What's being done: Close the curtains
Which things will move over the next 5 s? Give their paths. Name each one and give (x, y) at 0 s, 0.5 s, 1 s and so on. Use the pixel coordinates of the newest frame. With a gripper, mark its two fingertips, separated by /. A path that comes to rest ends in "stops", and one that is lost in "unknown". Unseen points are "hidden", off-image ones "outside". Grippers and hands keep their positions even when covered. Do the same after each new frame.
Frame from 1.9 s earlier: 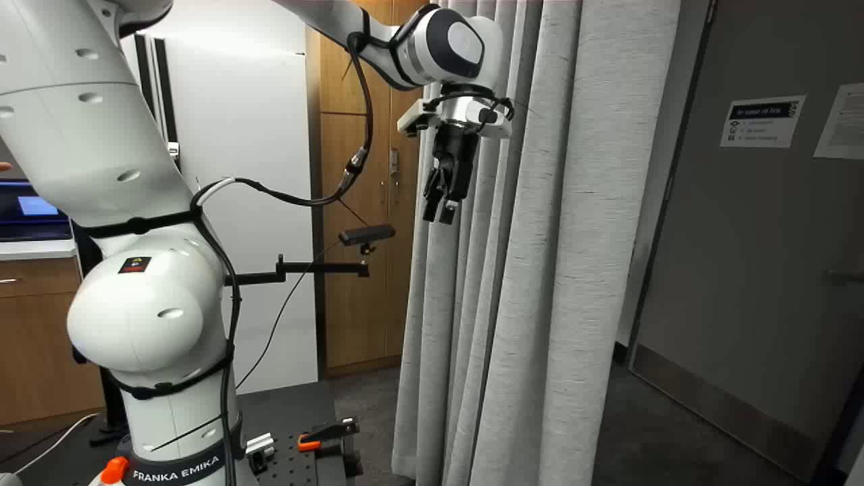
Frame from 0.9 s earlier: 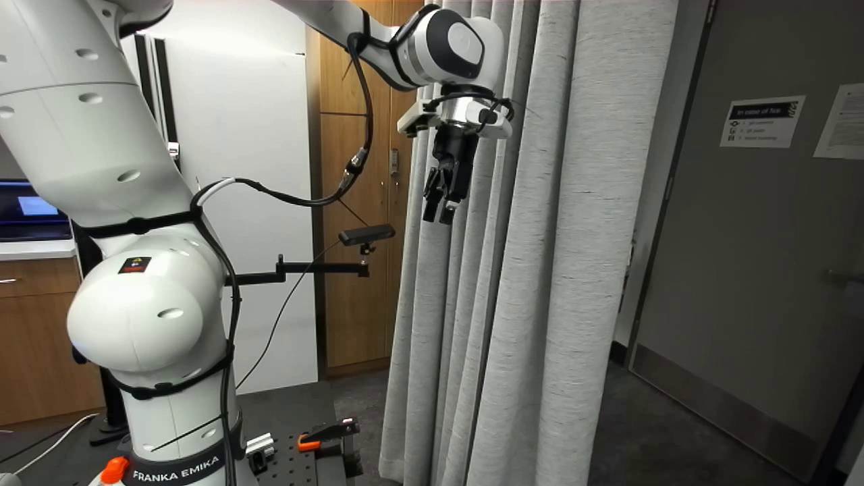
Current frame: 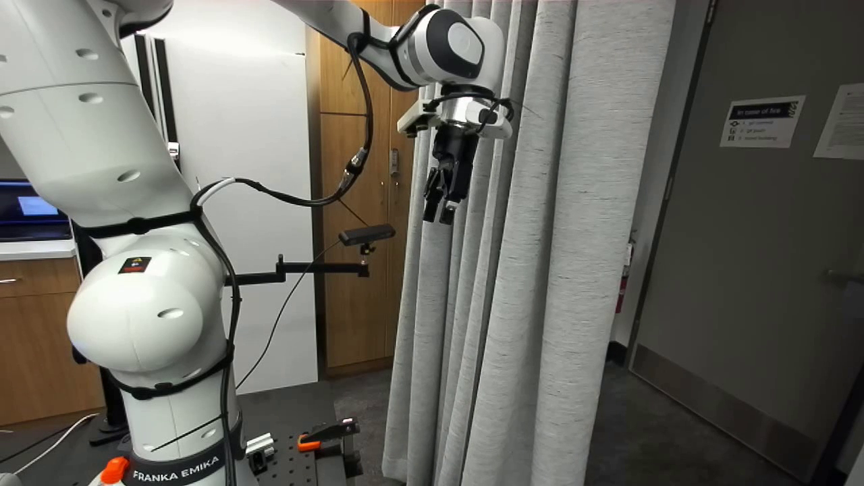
gripper: (446, 223)/(430, 222) (446, 223)/(430, 222) (446, 223)/(430, 222) (446, 223)/(430, 222) (449, 225)/(433, 223) (478, 237)/(461, 232) (517, 261)/(495, 249) (548, 291)/(514, 267) (556, 292)/(516, 267) (549, 283)/(510, 258) (564, 282)/(524, 258)

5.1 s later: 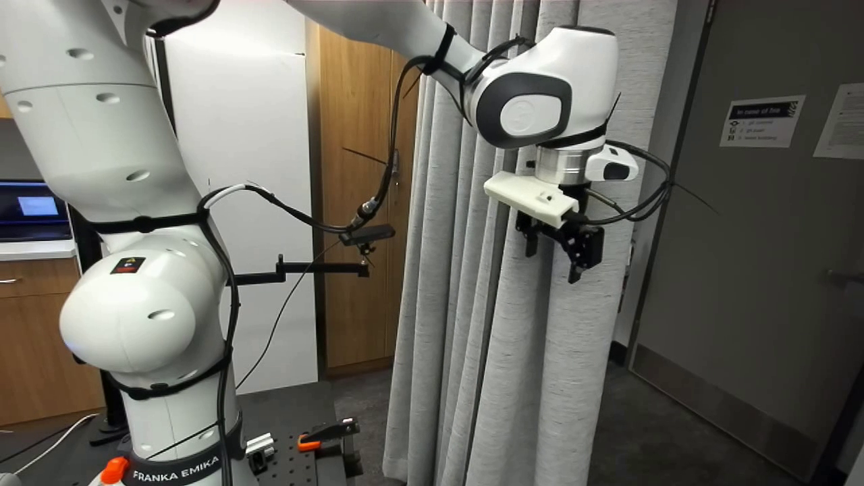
grey curtain: (529, 235) (527, 235) (528, 235) (530, 235) (533, 235) (532, 235) (530, 235) (532, 235) (561, 236) (588, 238) (608, 241)
gripper: (572, 280)/(532, 257) (608, 266)/(561, 251) (593, 253)/(543, 246) (584, 253)/(543, 253) (586, 257)/(537, 255) (598, 235)/(552, 231) (590, 232)/(559, 228) (598, 253)/(592, 252) (687, 277)/(686, 276) (818, 298)/(816, 297) outside

